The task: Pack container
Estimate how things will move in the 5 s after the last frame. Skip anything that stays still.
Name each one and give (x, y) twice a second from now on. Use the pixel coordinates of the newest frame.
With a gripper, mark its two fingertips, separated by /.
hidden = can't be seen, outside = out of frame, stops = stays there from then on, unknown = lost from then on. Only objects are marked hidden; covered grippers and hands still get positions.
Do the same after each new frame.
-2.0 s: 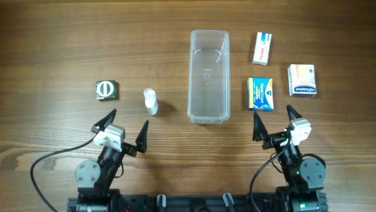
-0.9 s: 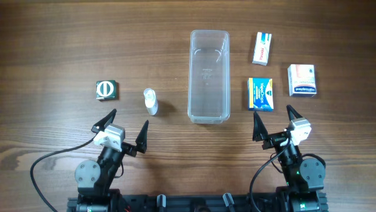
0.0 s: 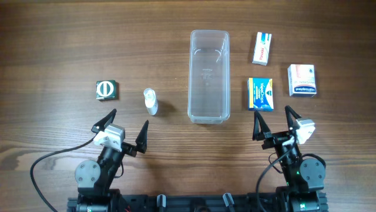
blue and yellow VapoDrops box: (260, 94) (260, 94) (260, 94) (260, 94) (248, 87) (227, 75) (206, 64) (211, 68) (214, 69) stops
robot's right gripper: (257, 112)/(285, 107) (274, 102)/(305, 96) (252, 84)/(281, 86) (249, 97)/(275, 97) (252, 98)/(271, 98) (221, 64)/(242, 65) (195, 65)/(215, 67) (201, 62)/(222, 64) (202, 49)/(232, 48) (299, 59)/(330, 60) (290, 80)/(316, 81)

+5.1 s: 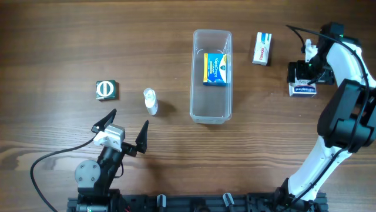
white Hansaplast box: (302, 80) (297, 79) (230, 44) (213, 57) (211, 60) (208, 62) stops
robot's right gripper: (289, 81)/(315, 82) (288, 78)/(305, 79) (213, 48)/(236, 45) (202, 54)/(223, 54) (201, 60)/(222, 60) (200, 60)/(202, 59) (212, 61)/(212, 61) (223, 63)/(223, 63) (244, 24)/(262, 25) (262, 36)/(290, 40) (255, 40)/(282, 45)

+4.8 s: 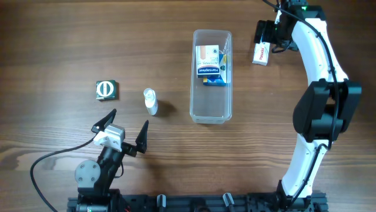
slim white Panadol box: (262, 48) (262, 48) (262, 48) (262, 48) (262, 48) (264, 44) (267, 38) (247, 62) (228, 90) (221, 101) (221, 101)
robot's right gripper: (257, 38)/(284, 43) (248, 46)/(273, 50) (249, 47)/(274, 53) (252, 47)/(277, 52) (251, 51)/(275, 56) (256, 52)/(269, 55) (256, 40)/(270, 43) (203, 54)/(220, 54) (210, 75)/(216, 74) (209, 101)/(209, 101) (210, 109)/(210, 109)

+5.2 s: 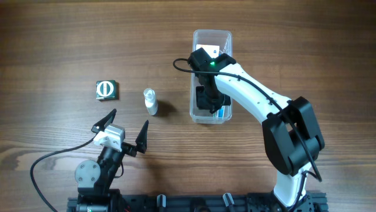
robot's left gripper: (116, 111)/(146, 121) (116, 111)/(146, 121) (116, 111)/(146, 121) (116, 111)/(146, 121) (116, 111)/(146, 121) (116, 111)/(146, 121) (96, 114)/(132, 123) (90, 88)/(124, 83) (77, 68)/(110, 71) (90, 88)/(117, 87) (88, 93)/(115, 90)
robot's right gripper: (211, 109)/(211, 109) (216, 108)/(216, 108) (213, 105)/(215, 105) (262, 58)/(293, 66) (305, 60)/(333, 77) (305, 46)/(328, 66) stops

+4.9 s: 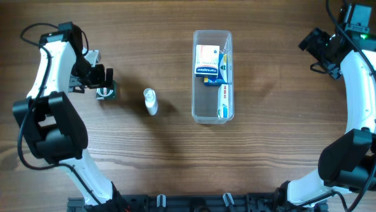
small dark green box with white circle: (106, 90) (106, 90) (106, 90) (106, 90) (106, 90) (106, 90) (106, 90) (105, 90) (109, 67) hidden hidden
robot's left gripper: (87, 92)/(114, 89) (91, 89)/(117, 86) (94, 87)/(120, 85) (94, 87)/(120, 85) (95, 90)/(121, 88) (94, 90)/(120, 87) (97, 89)/(116, 87) (99, 91)/(116, 90) (102, 75)/(118, 73) (190, 64)/(209, 68) (206, 83)/(225, 84)

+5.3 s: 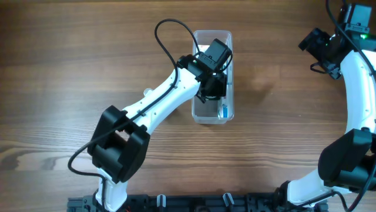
small white bottle: (151, 102) (151, 102) (151, 102) (151, 102) (151, 102) (151, 102) (151, 102) (151, 102) (165, 93) (187, 83) (187, 82)
robot's left gripper: (205, 88)/(223, 89) (204, 89)/(224, 90) (129, 61)/(160, 58) (127, 85)/(159, 85) (137, 101)/(165, 103) (142, 99)/(161, 101) (145, 99)/(158, 100) (147, 99)/(156, 100) (175, 70)/(186, 72) (180, 69)/(199, 72) (164, 73)/(187, 70)

